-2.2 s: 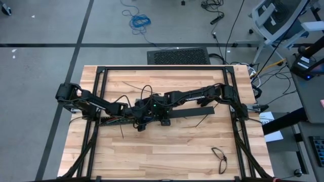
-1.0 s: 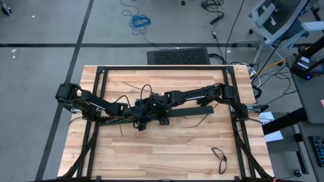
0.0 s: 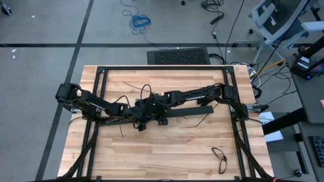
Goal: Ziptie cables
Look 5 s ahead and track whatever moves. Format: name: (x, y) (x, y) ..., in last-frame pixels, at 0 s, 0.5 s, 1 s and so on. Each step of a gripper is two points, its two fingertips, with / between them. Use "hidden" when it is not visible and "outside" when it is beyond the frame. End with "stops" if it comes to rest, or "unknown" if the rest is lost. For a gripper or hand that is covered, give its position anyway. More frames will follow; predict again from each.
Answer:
robot's left gripper: (150, 113)/(152, 120) (150, 113)/(152, 121) (149, 113)/(151, 123) (144, 114)/(146, 125) (147, 113)/(149, 123) stops

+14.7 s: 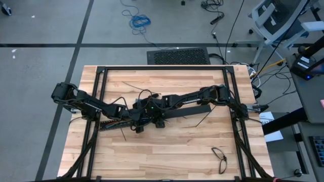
robot's left gripper: (148, 114)/(150, 122) (148, 114)/(150, 122) (148, 114)/(149, 122) (145, 115)/(146, 124) (140, 116)/(141, 126) (141, 117)/(142, 126) (142, 115)/(144, 124) (145, 113)/(147, 122) stops

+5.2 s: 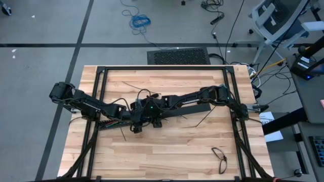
robot's right gripper: (149, 122)/(148, 114) (149, 122)/(149, 114) (151, 123)/(150, 114) (152, 121)/(151, 112) (154, 118)/(153, 109) (155, 119)/(154, 110) (155, 118)/(154, 111) (154, 118)/(153, 111) stops

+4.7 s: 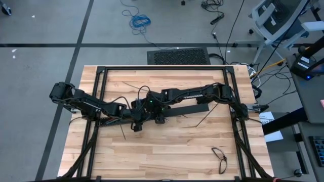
black zip tie: (121, 128) (121, 128) (121, 128) (123, 129) (123, 129) (122, 128) (122, 129) (123, 129) (121, 124) (119, 119) (120, 119)
robot's left gripper: (146, 113)/(146, 120) (145, 111)/(146, 120) (139, 112)/(139, 121) (140, 111)/(142, 119) (142, 112)/(144, 120) (143, 112)/(144, 120) (144, 113)/(145, 119) (144, 112)/(145, 119) (143, 108)/(145, 118) (141, 108)/(142, 119) (140, 108)/(139, 118)

